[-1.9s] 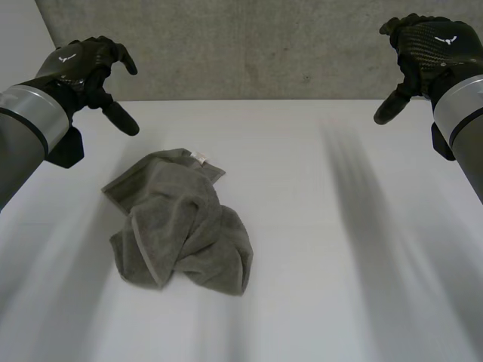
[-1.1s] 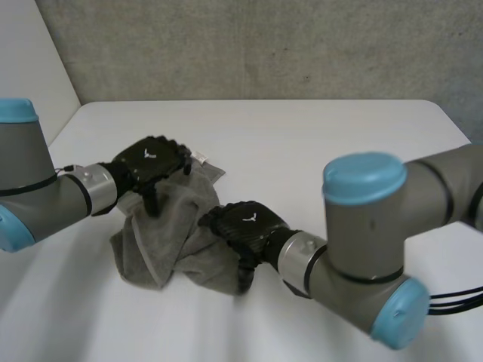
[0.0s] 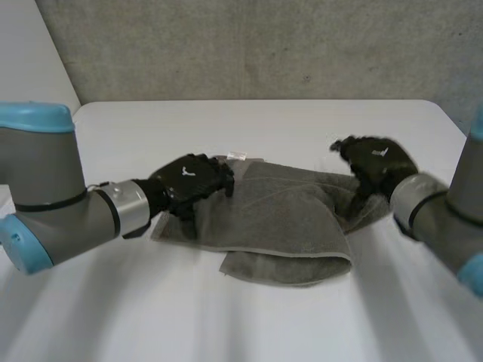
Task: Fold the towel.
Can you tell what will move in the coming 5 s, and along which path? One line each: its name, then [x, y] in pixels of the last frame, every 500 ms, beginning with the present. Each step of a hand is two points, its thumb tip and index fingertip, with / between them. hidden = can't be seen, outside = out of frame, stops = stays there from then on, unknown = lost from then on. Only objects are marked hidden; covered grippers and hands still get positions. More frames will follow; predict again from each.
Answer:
grey towel: [270, 216] [278, 213] [286, 210] [291, 142] [263, 173] [256, 189] [251, 189] [249, 189] [245, 186] [245, 188] [251, 189]
left hand: [191, 237]/[229, 195] [208, 214]/[234, 183] [226, 191]/[240, 171] [229, 60]/[239, 38] [183, 149]/[189, 135] [166, 185]/[168, 168] [160, 165]/[162, 151] [153, 162]/[155, 149] [155, 167]/[157, 153] [162, 193]/[167, 171] [163, 209]/[171, 182]
right hand: [349, 216]/[332, 148] [348, 210]/[334, 163] [346, 204]/[336, 177] [346, 115]/[342, 93] [318, 185]/[304, 145] [325, 253]/[312, 193] [349, 238]/[335, 193] [364, 238]/[354, 200] [372, 217]/[365, 193] [378, 203]/[373, 188] [396, 177]/[392, 163]

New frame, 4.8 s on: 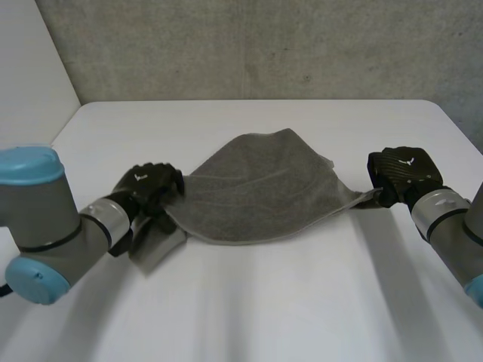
grey towel: [249, 195] [253, 180] [256, 184] [255, 98] [246, 71] [235, 129] [208, 157] [184, 160] [177, 161] [216, 164] [266, 155]
left hand: [171, 226]/[181, 194] [150, 183]/[155, 164] [149, 148]/[155, 136] outside outside [167, 160]/[175, 143] [137, 122]/[151, 102] [106, 85]/[126, 62] [93, 86]/[113, 65] [106, 105]/[125, 86] [138, 95]/[154, 77]
right hand: [380, 200]/[375, 186] [420, 142]/[417, 129] [414, 127]/[408, 117] outside outside [347, 209]/[325, 146] [322, 206]/[306, 156] [282, 216]/[269, 167] [270, 203]/[258, 159] [326, 115]/[316, 97] [375, 61]/[361, 43]

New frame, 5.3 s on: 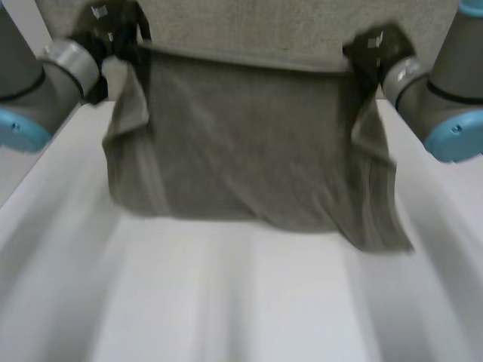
grey towel: [256, 143] [228, 73] [252, 170] [252, 167] [254, 169] [260, 170] [252, 99] [255, 131] [261, 178] [262, 182] [263, 184]
left hand: [139, 57]/[146, 40] [125, 48]/[133, 37] [149, 203]/[154, 190] [130, 189]/[127, 175] [116, 168]/[114, 154] [101, 90]/[97, 74] [102, 32]/[102, 21] [111, 94]/[110, 83] [107, 141]/[105, 128] [133, 149]/[134, 132] [144, 166]/[149, 128]
right hand: [361, 78]/[349, 59] [365, 72]/[352, 49] [352, 205]/[339, 190] [369, 197]/[361, 183] [381, 195]/[370, 179] [420, 145]/[400, 123] [405, 70]/[389, 43] [398, 109]/[384, 89] [400, 147]/[385, 133] [372, 155]/[355, 132] [374, 166]/[350, 117]

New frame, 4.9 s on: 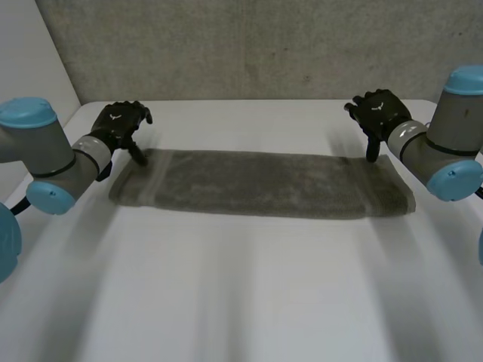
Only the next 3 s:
grey towel: [263, 184] [263, 184] [283, 186] [312, 190] [312, 192] [334, 176] [276, 191]
left hand: [143, 162]/[149, 122] [145, 183]/[149, 151] [149, 200]/[151, 169] [163, 206]/[171, 170] [189, 214]/[203, 178] [182, 188]/[194, 144] [167, 180]/[177, 132]
right hand: [371, 159]/[346, 107] [386, 191]/[367, 157] [425, 199]/[411, 177] [465, 184]/[453, 163] [461, 186]/[448, 165] [478, 114]/[471, 97] [285, 174]/[263, 144]

